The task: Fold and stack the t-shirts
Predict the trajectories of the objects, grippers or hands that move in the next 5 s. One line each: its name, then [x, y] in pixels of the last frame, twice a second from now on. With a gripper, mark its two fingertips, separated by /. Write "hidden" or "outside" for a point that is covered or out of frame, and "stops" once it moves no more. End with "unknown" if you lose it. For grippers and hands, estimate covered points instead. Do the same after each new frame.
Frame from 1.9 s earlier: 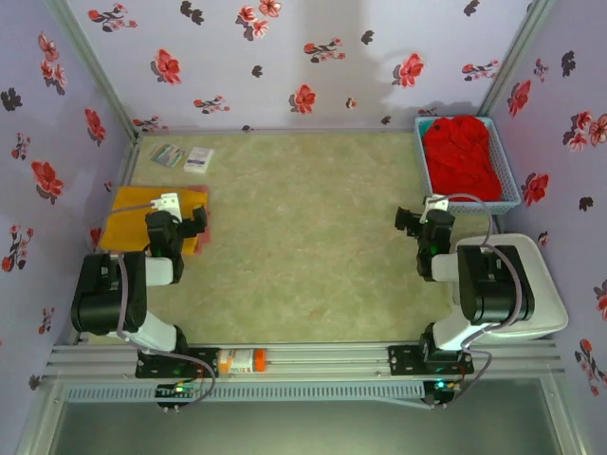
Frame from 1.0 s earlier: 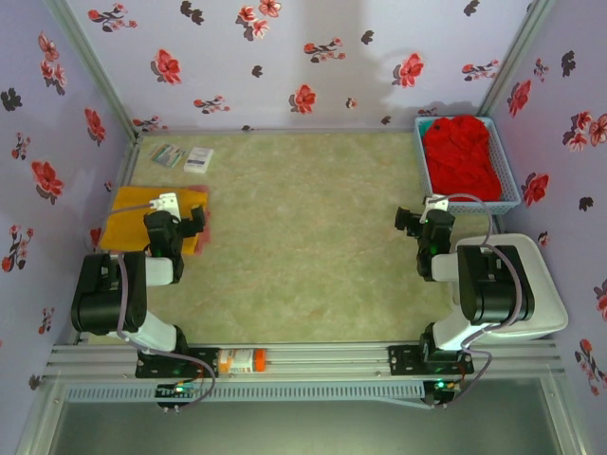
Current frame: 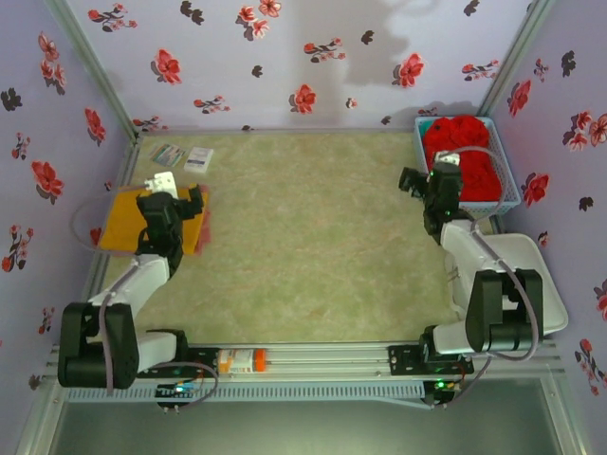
red t-shirt: [459, 150] [459, 150] [459, 150] [459, 150] [461, 151] [459, 157] [403, 196] [345, 238] [333, 246] stops
robot's left gripper: [153, 193]/[189, 186] [172, 202]/[206, 192] [208, 224]/[240, 220] [221, 240]/[252, 237] [221, 241]/[251, 239] [224, 241]/[254, 238] [225, 224]/[258, 223] [215, 220]/[248, 219] [222, 241]/[253, 239] [264, 262]/[287, 255] [302, 242]/[305, 240]
robot's right gripper: [412, 172]/[445, 181] [414, 148]/[443, 166] [430, 164]/[453, 183] [436, 165]/[450, 183] [448, 170]/[449, 171] [460, 138]/[460, 138] [392, 153]/[392, 153] [289, 244]/[301, 238] [294, 244]/[325, 233] [326, 289]/[349, 282] [328, 283]/[328, 283]

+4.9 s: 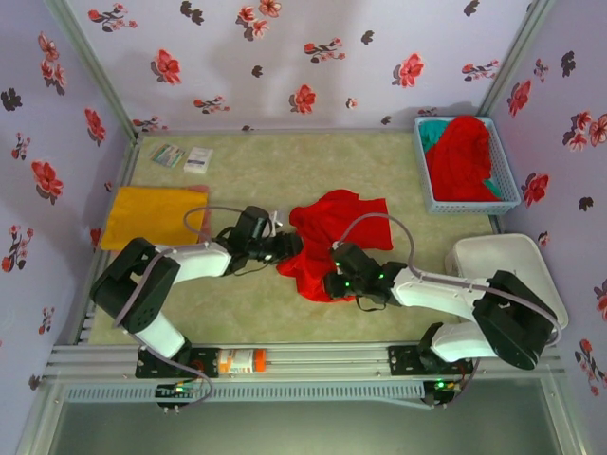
red t-shirt: [334, 245] [322, 242] [271, 243] [270, 244] [271, 246] [282, 243] [292, 242] [295, 240] [298, 238] [300, 237] [312, 238]
robot's left gripper: [298, 250]/[305, 246] [287, 206]/[287, 206] [245, 213]/[245, 213] [242, 218]/[243, 218] [234, 217]/[235, 217] [224, 214]/[228, 214] [219, 228]/[229, 227] [223, 256]/[242, 252] [239, 256]/[253, 253] [246, 253]/[249, 252] [242, 253]/[242, 253]
robot's right gripper: [327, 283]/[329, 283] [298, 285]/[302, 283] [304, 254]/[334, 252] [317, 239]/[333, 243] [339, 223]/[339, 223] [388, 210]/[388, 210] [389, 189]/[389, 189] [345, 169]/[370, 177] [324, 262]/[345, 260] [320, 280]/[322, 280] [384, 253]/[384, 253]

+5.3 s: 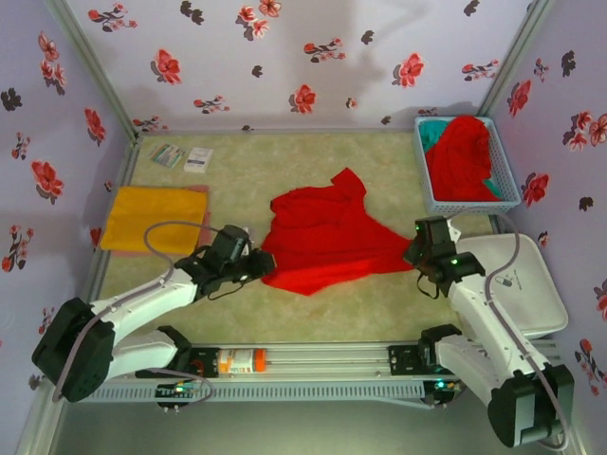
red t-shirt: [328, 241] [347, 246] [348, 246] [348, 246] [342, 240] [316, 227] [314, 228] [321, 227] [333, 224] stops
robot's left gripper: [267, 265]/[273, 262] [241, 225]/[259, 217] [266, 234]/[283, 228] [285, 222]/[296, 219] [279, 208]/[279, 208] [251, 193]/[252, 192] [249, 197]/[251, 196] [244, 205]/[249, 204] [242, 219]/[254, 214] [258, 225]/[272, 223] [252, 210]/[252, 210]
robot's right gripper: [420, 253]/[420, 253] [409, 233]/[435, 250] [356, 258]/[383, 261] [323, 288]/[351, 281] [321, 284]/[327, 282] [353, 261]/[362, 260] [294, 277]/[319, 268] [319, 276]/[320, 276] [367, 262]/[367, 262] [366, 267]/[366, 267] [372, 258]/[372, 258]

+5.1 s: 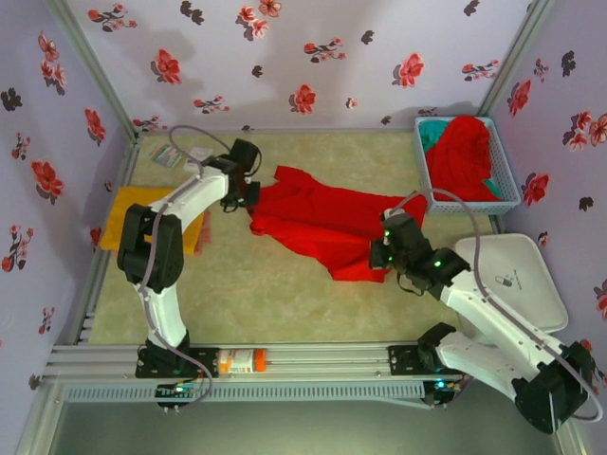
red t-shirt: [336, 223] [324, 220] [321, 220] [321, 220] [321, 220] [321, 220] [322, 219] [323, 219] [320, 219] stops
robot's left gripper: [245, 201]/[245, 201] [221, 159]/[235, 158] [226, 224]/[244, 220] [246, 248]/[263, 243] [246, 247]/[256, 244] [246, 244]/[256, 241] [254, 228]/[267, 223] [259, 212]/[267, 209] [246, 211]/[247, 211] [243, 222]/[243, 222] [241, 222]/[241, 222]
robot's right gripper: [376, 246]/[376, 246] [379, 214]/[398, 220] [371, 223]/[397, 232] [366, 232]/[392, 241] [365, 262]/[385, 270] [374, 260]/[380, 263] [378, 260]/[378, 260] [378, 260]/[378, 260] [392, 244]/[393, 245] [345, 267]/[367, 270] [337, 272]/[348, 274]

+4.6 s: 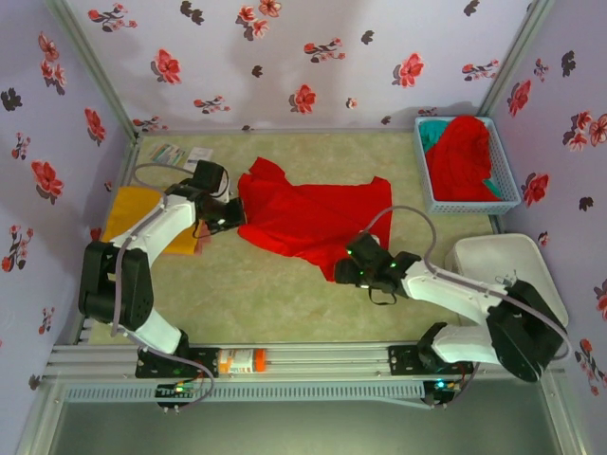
red t-shirt: [315, 220] [315, 220] [312, 229] [310, 238] [310, 246] [310, 247] [310, 247] [310, 248] [306, 253] [301, 257] [300, 258]
robot's left gripper: [242, 222]/[242, 222] [240, 222]/[240, 222] [225, 220]/[225, 220] [213, 241]/[222, 237] [212, 270]/[227, 264] [234, 300]/[246, 295] [242, 290]/[253, 286] [244, 291]/[244, 291] [213, 304]/[225, 303] [218, 249]/[235, 244] [227, 190]/[242, 184]
robot's right gripper: [342, 271]/[363, 274] [344, 273]/[349, 273] [409, 253]/[409, 253] [434, 255]/[449, 264] [393, 246]/[418, 255] [368, 245]/[391, 252] [365, 243]/[388, 250] [366, 245]/[387, 252] [369, 256]/[386, 262] [368, 217]/[394, 226] [384, 186]/[403, 194]

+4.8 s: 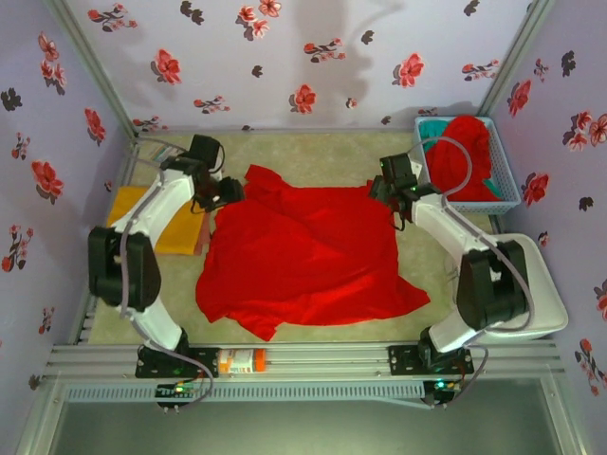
robot's left gripper: [223, 205]/[239, 199] [228, 194]/[242, 189] [238, 177]/[251, 171] [254, 179]/[259, 176] [269, 152]/[269, 152] [282, 157]/[299, 154] [243, 182]/[259, 178] [223, 210]/[236, 206] stops
robot's right gripper: [381, 189]/[404, 199] [381, 186]/[398, 194] [378, 189]/[395, 197] [380, 190]/[397, 198] [381, 191]/[398, 200] [385, 190]/[402, 199] [384, 200]/[402, 209] [388, 209]/[388, 210] [349, 206]/[349, 206] [323, 218]/[346, 214] [319, 196]/[334, 193]

